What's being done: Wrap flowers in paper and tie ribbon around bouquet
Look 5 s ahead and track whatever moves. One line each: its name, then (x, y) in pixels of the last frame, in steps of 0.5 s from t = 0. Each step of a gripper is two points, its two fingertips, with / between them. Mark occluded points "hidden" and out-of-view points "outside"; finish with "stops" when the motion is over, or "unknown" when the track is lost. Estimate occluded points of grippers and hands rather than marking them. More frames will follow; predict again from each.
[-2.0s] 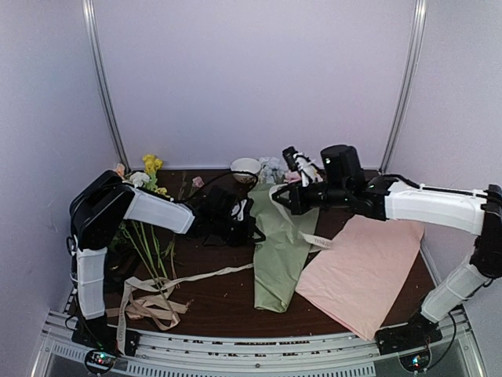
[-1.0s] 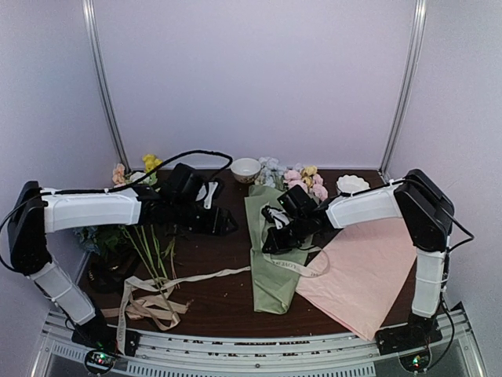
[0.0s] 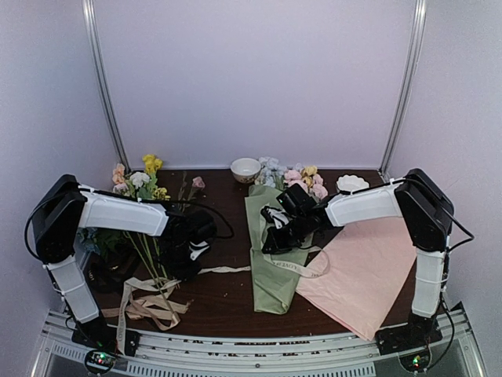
cream printed ribbon: (235, 270) (244, 271) (253, 271) (257, 271) (257, 271) (262, 267) (265, 263) (254, 259) (237, 262) (232, 263) (232, 263)
single pink flower stem: (184, 214) (184, 214) (184, 214) (184, 214) (184, 214) (210, 207) (233, 182) (226, 150) (182, 191) (168, 209) (168, 209)
robot's left gripper: (183, 278)/(183, 278) (226, 226)/(226, 226) (261, 208)/(271, 217) (197, 252)/(218, 268) (174, 280)/(193, 296) (184, 281)/(185, 281) (199, 217)/(199, 217) (173, 197)/(173, 197) (135, 244)/(138, 245) (141, 239)/(165, 246) (167, 253)/(185, 271)
robot's right gripper: (265, 251)/(265, 251) (265, 251)/(265, 251) (265, 251)/(265, 251) (265, 251)/(265, 251) (265, 251)/(265, 251) (265, 252)/(266, 252) (264, 239)/(264, 239) (258, 222)/(259, 222) (261, 228)/(261, 228) (261, 229)/(262, 229) (263, 232)/(263, 232)

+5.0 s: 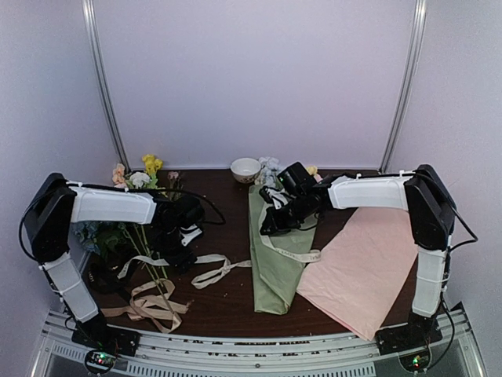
cream printed ribbon: (232, 263) (232, 263) (239, 259) (248, 249) (255, 240) stops
robot's left gripper: (167, 253)/(185, 271) (165, 258)/(168, 261) (201, 229)/(201, 229) (259, 214)/(259, 214) (267, 222)/(267, 222) (272, 210)/(272, 210) (268, 220)/(268, 220) (268, 221)/(269, 221) (264, 219)/(274, 227) (261, 190)/(274, 200) (253, 216)/(254, 216)
robot's right gripper: (263, 232)/(263, 232) (263, 233)/(264, 233) (262, 229)/(263, 229) (250, 214)/(255, 215) (262, 194)/(271, 198) (266, 210)/(274, 215) (282, 212)/(286, 216) (273, 217)/(278, 220) (277, 222)/(277, 222) (279, 226)/(279, 226) (279, 226)/(279, 227)

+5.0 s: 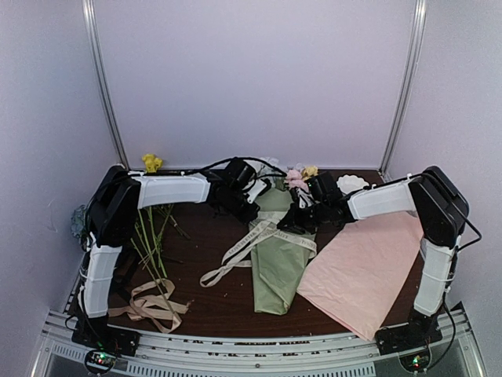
cream printed ribbon: (257, 242) (257, 245) (256, 248) (255, 254) (259, 260) (265, 265) (262, 265) (261, 264) (261, 259) (258, 259) (255, 261)
robot's left gripper: (253, 215)/(255, 217) (222, 218)/(222, 218) (183, 243)/(183, 244) (177, 241)/(177, 241) (156, 246)/(175, 254) (230, 238)/(245, 266) (267, 245)/(270, 270) (268, 255)/(269, 275) (264, 260)/(264, 261) (276, 235)/(276, 236) (273, 238)/(273, 238)
robot's right gripper: (279, 226)/(279, 227) (302, 214)/(303, 215) (305, 219)/(306, 219) (306, 221)/(306, 221) (305, 218)/(306, 218) (301, 219)/(302, 219) (297, 222)/(298, 222) (295, 210)/(296, 210) (296, 211)/(296, 211) (279, 236)/(279, 236) (280, 253)/(286, 253)

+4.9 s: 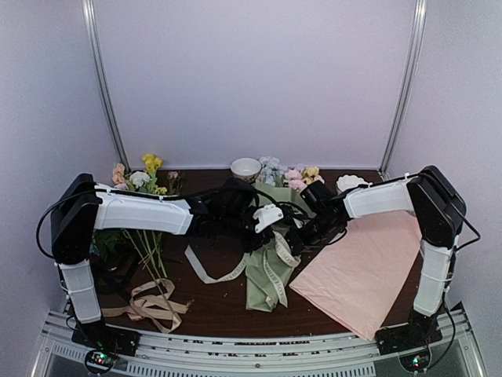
cream printed ribbon: (256, 261) (254, 261) (252, 261) (251, 261) (251, 261) (253, 256) (262, 249) (267, 247) (265, 250) (263, 253) (263, 254)
bouquet in green paper: (281, 228) (281, 228) (281, 228) (281, 228) (281, 228) (281, 228) (281, 228) (279, 226) (276, 223) (273, 219) (272, 218)
robot's left gripper: (273, 235)/(273, 235) (270, 238)/(270, 239) (266, 242)/(266, 243) (265, 243)/(265, 244) (260, 240)/(266, 247) (231, 240)/(245, 262) (226, 259)/(232, 266) (209, 247)/(209, 247) (183, 245)/(183, 245) (202, 240)/(202, 240) (199, 242)/(199, 242)
robot's right gripper: (280, 255)/(284, 255) (297, 220)/(308, 221) (283, 259)/(293, 254) (261, 268)/(272, 261) (272, 269)/(273, 269) (279, 257)/(279, 257) (283, 242)/(284, 241) (341, 205)/(341, 205) (380, 232)/(380, 233) (330, 228)/(355, 228) (285, 265)/(299, 246)

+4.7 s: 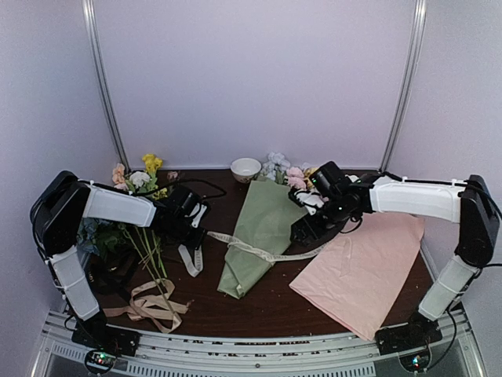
cream printed ribbon: (263, 254) (263, 254) (263, 251) (269, 241) (273, 243) (274, 247) (273, 247) (280, 247) (287, 247) stops
bouquet in green paper: (272, 218) (272, 218) (272, 218) (286, 209) (292, 207) (293, 210) stops
robot's left gripper: (200, 242)/(200, 242) (199, 243)/(199, 243) (202, 232)/(202, 232) (191, 225)/(191, 225) (178, 243)/(178, 243) (175, 246)/(175, 246) (172, 245)/(172, 245) (229, 214)/(229, 214) (261, 198)/(261, 199) (266, 201)/(266, 201) (253, 240)/(259, 263)
robot's right gripper: (292, 241)/(315, 225) (289, 267)/(301, 249) (296, 255)/(297, 255) (342, 254)/(343, 254) (365, 250)/(366, 251) (374, 249)/(374, 250) (376, 250)/(376, 250) (357, 244)/(371, 247) (287, 242)/(301, 227) (268, 230)/(270, 228) (275, 222)/(276, 221)

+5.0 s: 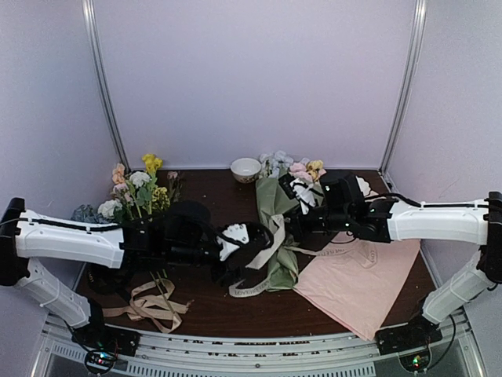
cream printed ribbon: (288, 251) (288, 251) (287, 251) (285, 252) (284, 252) (283, 251) (275, 246) (266, 249) (262, 258) stops
robot's left gripper: (252, 244)/(259, 272) (251, 236)/(257, 260) (270, 209)/(275, 226) (273, 220)/(273, 220) (272, 224)/(272, 225) (273, 225)/(273, 225) (272, 241)/(272, 241) (271, 246)/(271, 246) (269, 233)/(270, 233) stops
robot's right gripper: (275, 221)/(276, 221) (276, 222)/(276, 222) (276, 224)/(277, 223) (279, 225)/(282, 223) (364, 233)/(381, 235) (372, 247)/(372, 247) (290, 174)/(290, 174) (224, 203)/(240, 197) (266, 226)/(274, 218) (268, 231)/(269, 229) (270, 228)/(270, 228)

